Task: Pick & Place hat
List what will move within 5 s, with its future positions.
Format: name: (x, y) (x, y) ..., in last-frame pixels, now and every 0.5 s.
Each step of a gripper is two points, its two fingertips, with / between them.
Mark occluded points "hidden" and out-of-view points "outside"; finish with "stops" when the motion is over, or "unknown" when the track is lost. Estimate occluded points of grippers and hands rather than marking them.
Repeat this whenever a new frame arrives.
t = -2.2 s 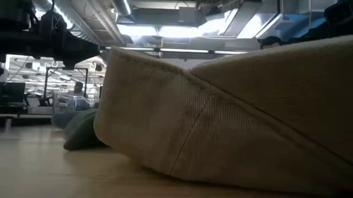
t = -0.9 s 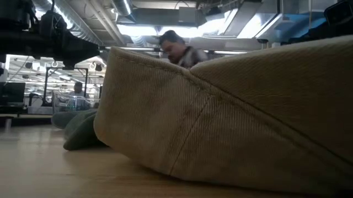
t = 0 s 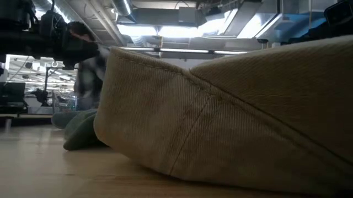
robot's right gripper: (308, 33)/(288, 42) (308, 33)/(288, 42) (308, 33)/(288, 42) (308, 33)/(288, 42) (308, 33)/(288, 42) (308, 33)/(288, 42) (308, 27)/(288, 39) (309, 7)/(289, 22) (273, 29)/(269, 40) (277, 61)/(281, 63) (306, 100)/(306, 98)

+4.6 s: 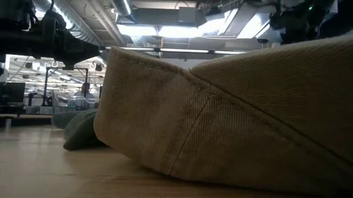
beige baseball cap: hidden hidden hidden hidden hidden hidden hidden hidden hidden (209, 25) (221, 47)
robot's right gripper: (281, 68)/(285, 69) (311, 105)/(309, 103) (306, 114)/(303, 112) (279, 106)/(273, 103) (312, 119)/(298, 117) (311, 131)/(296, 128) (303, 132)/(296, 130) (285, 123)/(284, 122) (255, 65)/(255, 65) (211, 5)/(211, 5) (233, 43)/(234, 43)

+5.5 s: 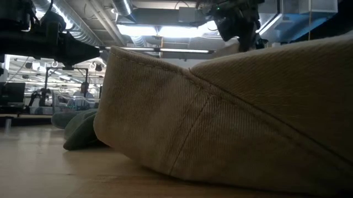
beige baseball cap: (233, 69) (222, 64) (197, 50) (197, 63) (196, 77) (196, 88) (199, 87) (200, 71) (204, 49) (198, 42) (192, 43)
robot's left gripper: (100, 55)/(99, 52) (100, 55)/(99, 52) (100, 55)/(99, 52) (100, 55)/(99, 52) (100, 55)/(99, 52) (100, 55)/(100, 52) (100, 55)/(100, 52) (100, 48)/(99, 43) (103, 24)/(97, 13) (136, 26)/(132, 14) (172, 14)/(167, 2)
robot's right gripper: (245, 50)/(245, 50) (220, 39)/(220, 40) (197, 14)/(197, 14) (191, 35)/(191, 35) (190, 53)/(190, 53) (193, 54)/(193, 54) (197, 52)/(198, 53) (197, 37)/(197, 37) (200, 19)/(200, 19) outside outside

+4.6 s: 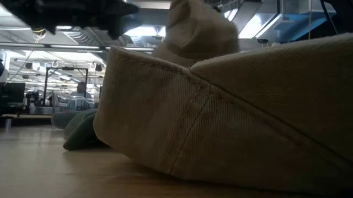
beige baseball cap: (196, 41) (191, 43) (187, 44) (182, 45) (176, 43) (171, 40) (159, 37) (148, 33) (148, 32) (149, 32) (151, 33)
robot's left gripper: (144, 21)/(141, 10) (177, 19)/(172, 7) (184, 16)/(175, 2) (182, 11)/(179, 6) (176, 3)/(175, 2) (175, 5)/(175, 5) outside outside outside outside outside
robot's right gripper: outside outside (198, 8)/(197, 9) (198, 9)/(198, 9) (199, 11)/(198, 12) (207, 9)/(200, 19) outside outside outside outside outside

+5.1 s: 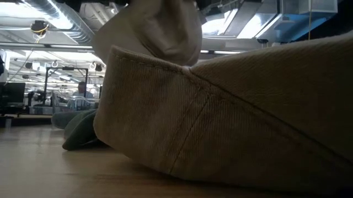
beige baseball cap: (151, 34) (165, 35) (175, 39) (177, 65) hidden hidden hidden hidden hidden hidden hidden
robot's left gripper: outside outside (142, 14)/(140, 10) (135, 27)/(132, 25) (132, 32)/(129, 29) (132, 32)/(129, 29) (132, 32)/(129, 29) (133, 36)/(130, 33) (145, 57)/(142, 56) (139, 78)/(140, 77) (133, 83)/(132, 84)
robot's right gripper: outside outside (189, 8)/(189, 8) (187, 39)/(188, 38) (181, 75)/(182, 75) (179, 78)/(181, 76) (182, 63)/(187, 58) (197, 48)/(198, 52) (205, 68)/(206, 69) (196, 69)/(199, 71) (186, 54)/(190, 59)

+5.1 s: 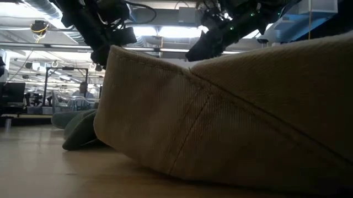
grey-blue baseball cap: (93, 117) (93, 117) (93, 117) (93, 117) (93, 117) (93, 117) (90, 117) (81, 117) (79, 117) (82, 117) (83, 117)
dark green baseball cap: (102, 129) (102, 129) (102, 129) (102, 129) (102, 129) (102, 129) (101, 129) (106, 129) (109, 129) stops
robot's left gripper: (133, 83)/(132, 84) (145, 70)/(142, 69) (142, 89)/(137, 89) (133, 120)/(126, 121) (143, 119)/(134, 121) (138, 130)/(129, 131) (133, 133)/(129, 133) (118, 133)/(118, 133) (126, 132)/(125, 133) (127, 132)/(126, 133) (129, 125)/(129, 125)
robot's right gripper: (187, 56)/(189, 59) (189, 52)/(191, 58) (208, 38)/(208, 45) (211, 44)/(212, 51) (215, 46)/(214, 52) (216, 48)/(215, 53) (216, 49)/(214, 53) stops

